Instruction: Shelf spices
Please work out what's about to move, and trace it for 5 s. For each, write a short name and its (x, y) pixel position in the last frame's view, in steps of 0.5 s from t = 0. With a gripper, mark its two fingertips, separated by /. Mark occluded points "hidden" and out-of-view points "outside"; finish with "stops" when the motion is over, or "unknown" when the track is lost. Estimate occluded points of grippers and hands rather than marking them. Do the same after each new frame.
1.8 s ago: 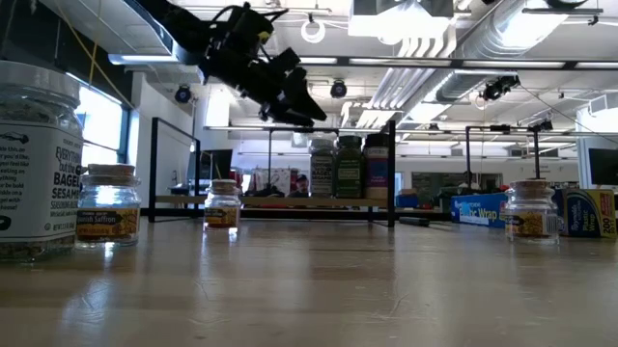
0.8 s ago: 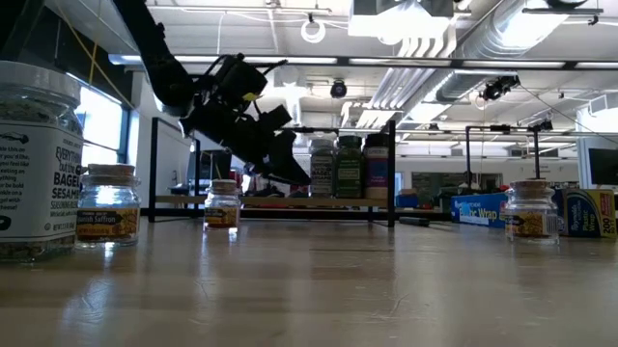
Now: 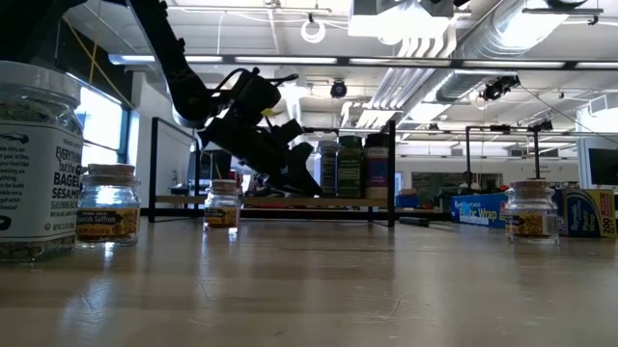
robot's left gripper: (315, 194)/(321, 193) (320, 191)/(325, 189) (324, 179)/(326, 179) (327, 172)/(327, 172) (324, 173)/(324, 173) (290, 181)/(290, 181) (310, 165)/(310, 165) (303, 156)/(303, 156) (219, 51)/(219, 51) (195, 59)/(195, 59) (196, 68)/(196, 68)
robot's right gripper: (433, 2)/(455, 4) (434, 4)/(455, 5) (434, 4)/(455, 5) (435, 4)/(455, 5) (436, 6)/(456, 7) (441, 10)/(458, 11) (439, 9)/(457, 10) (441, 11)/(456, 11) (387, 13)/(375, 29) (327, 99)/(328, 101) (344, 125)/(344, 125)

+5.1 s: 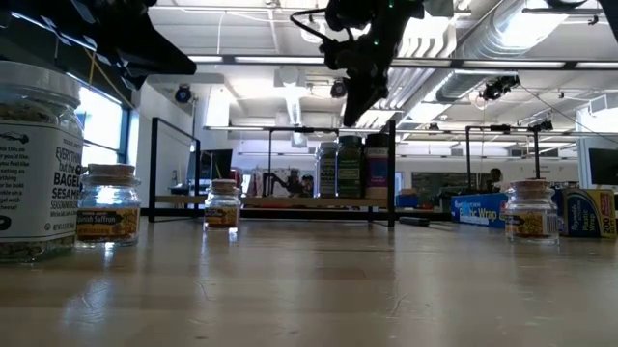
robot's left gripper: (196, 68)/(196, 68) (197, 67)/(197, 67) (198, 65)/(198, 65) (204, 67)/(204, 67) (206, 81)/(206, 81) (206, 81)/(206, 81) (203, 79)/(203, 79) (199, 72)/(199, 72) (163, 69)/(163, 69) outside (18, 108)/outside
robot's right gripper: (345, 126)/(346, 127) (349, 138)/(349, 138) (351, 134)/(351, 134) (313, 127)/(314, 128) (321, 168)/(321, 168) (328, 169)/(328, 169) (320, 101)/(321, 101) (446, 51)/(447, 51) (448, 73)/(448, 80) (409, 67)/(411, 83) (415, 31)/(419, 59)

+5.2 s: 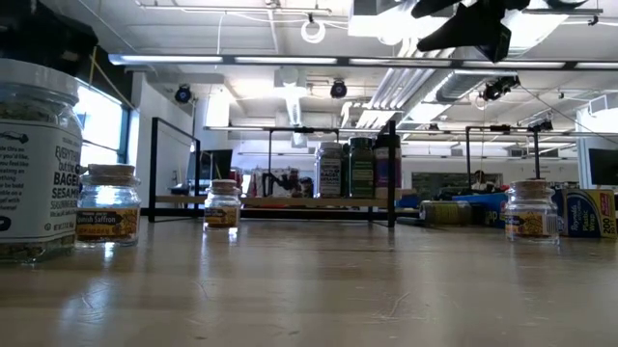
white-capped bagel seasoning jar: (31, 162) (30, 162) (24, 162) (4, 159) (3, 158) (2, 157) (22, 146) (129, 95) (225, 63) (277, 110) (330, 157)
robot's left gripper: (23, 111)/outside (118, 115)/(27, 72) (97, 115)/(22, 88) (47, 97)/outside (20, 53)/(16, 51) outside outside outside (255, 81)/(246, 55) (352, 148)/(347, 141) (324, 138)/(315, 130)
robot's right gripper: (412, 17)/(417, 46) (413, 8)/(417, 40) outside/(428, 12) outside/(428, 12) outside/(428, 12) outside/(427, 12) outside/(427, 13) outside/(427, 13) outside/(428, 13) (460, 16)/(459, 49) (427, 155)/(430, 161)

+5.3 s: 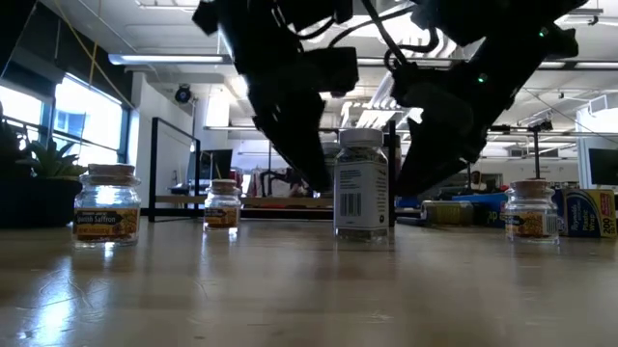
white-capped bagel seasoning jar: (361, 185) (370, 186) (376, 186) (376, 186) (376, 186) (342, 140) (330, 146) (332, 163) stops
robot's left gripper: (318, 189)/(320, 190) (309, 190)/(314, 202) (231, 114)/(234, 126) (169, 115)/(176, 114) (179, 106)/(185, 106) (182, 104)/(189, 102) (185, 102)/(193, 99) (185, 103)/(193, 99) (185, 103)/(192, 99) (190, 100)/(197, 94) (190, 100)/(198, 94)
robot's right gripper: (396, 194)/(404, 196) (418, 189)/(420, 197) (376, 90)/(367, 97) (386, 118)/(351, 130) (376, 152)/(355, 158) (318, 88)/(321, 94) (316, 125)/(322, 129) (320, 138)/(327, 141) (322, 139)/(330, 141) (324, 114)/(331, 115) (325, 135)/(326, 135)

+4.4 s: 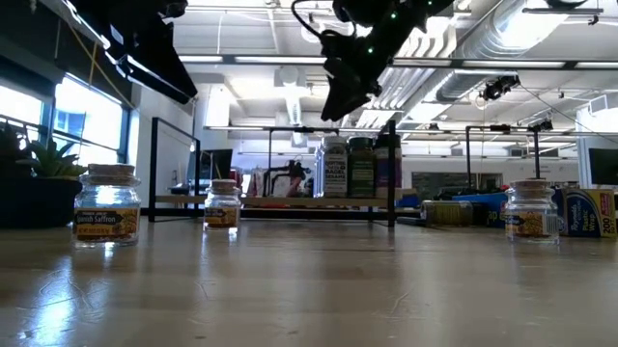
robot's left gripper: (190, 101)/(197, 95) (190, 100)/(198, 94) (190, 100)/(197, 94) (189, 103)/(197, 99) (196, 100)/(202, 96) (197, 99)/(203, 95) (199, 97)/(205, 92) stops
robot's right gripper: (322, 119)/(331, 120) (326, 129)/(327, 130) (319, 127)/(320, 127) (395, 88)/(396, 88) (464, 163)/(461, 163) (407, 167)/(410, 168) (397, 161)/(399, 162) (399, 150)/(402, 150) (431, 171)/(433, 171) (462, 198)/(457, 194) (490, 209)/(484, 212)

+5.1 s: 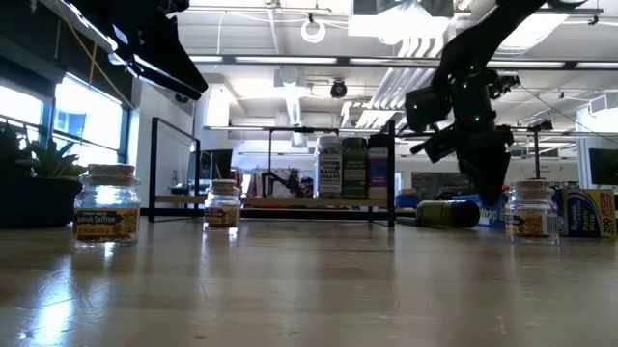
yellow spice bottle with black cap: (448, 213) (454, 213) (454, 213) (453, 213) (452, 198) (455, 139) (411, 123) (382, 120) (363, 112) (343, 104) (338, 67)
blue plastic wrap box: (485, 210) (485, 210) (490, 210) (496, 210) (501, 210) stops
robot's left gripper: (202, 96)/(207, 89) (202, 94)/(209, 89) (205, 90)/(213, 85) (205, 90)/(213, 85) (205, 91)/(213, 85) (213, 93)/(215, 88) (306, 84)/(309, 83) (371, 112)/(382, 114) (366, 137)/(373, 136) (354, 138)/(361, 135) (361, 91)/(364, 82)
robot's right gripper: (493, 206)/(487, 208) (477, 180)/(484, 178) (462, 207)/(480, 198) (465, 225)/(479, 214) (473, 222)/(484, 217) (503, 110)/(511, 116) (472, 96)/(475, 115) (407, 79)/(411, 103) (396, 70)/(398, 96) (437, 84)/(422, 95) (370, 21)/(378, 54)

